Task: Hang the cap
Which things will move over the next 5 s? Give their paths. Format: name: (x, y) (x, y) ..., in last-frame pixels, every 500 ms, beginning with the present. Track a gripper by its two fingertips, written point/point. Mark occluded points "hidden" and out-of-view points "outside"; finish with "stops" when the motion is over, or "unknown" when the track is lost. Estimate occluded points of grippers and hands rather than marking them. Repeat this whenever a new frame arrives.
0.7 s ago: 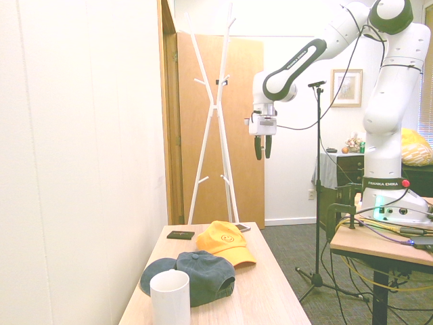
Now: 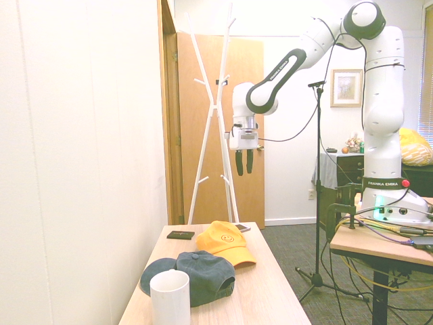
yellow smiley cap: (225, 242) (225, 242) (225, 242) (225, 242) (225, 242) (223, 241) (220, 239) (217, 229) (213, 217) (217, 182) (221, 148)
robot gripper: (240, 175)/(249, 173) (230, 199)/(238, 194) (218, 218)/(226, 211) (218, 225)/(224, 217) (218, 229)/(222, 222) (218, 227)/(221, 223) (218, 225)/(220, 223) (215, 213)/(217, 211) (212, 198)/(214, 196) (217, 164)/(219, 162) (222, 132)/(224, 130)

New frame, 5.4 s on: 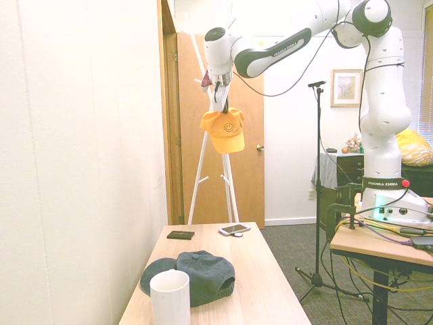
yellow smiley cap: (224, 129) (223, 107) (222, 87) (224, 71) (225, 75) (224, 85) (223, 91) (221, 95) (222, 98) (225, 102) (226, 103)
robot gripper: (225, 114)/(227, 112) (224, 92)/(226, 90) (224, 72)/(226, 70) (225, 57)/(227, 55) (227, 60)/(228, 59) (225, 71)/(227, 69) (223, 76)/(225, 75) (222, 80)/(224, 77) (220, 83)/(225, 75) (219, 86)/(225, 73) (215, 89)/(221, 75)

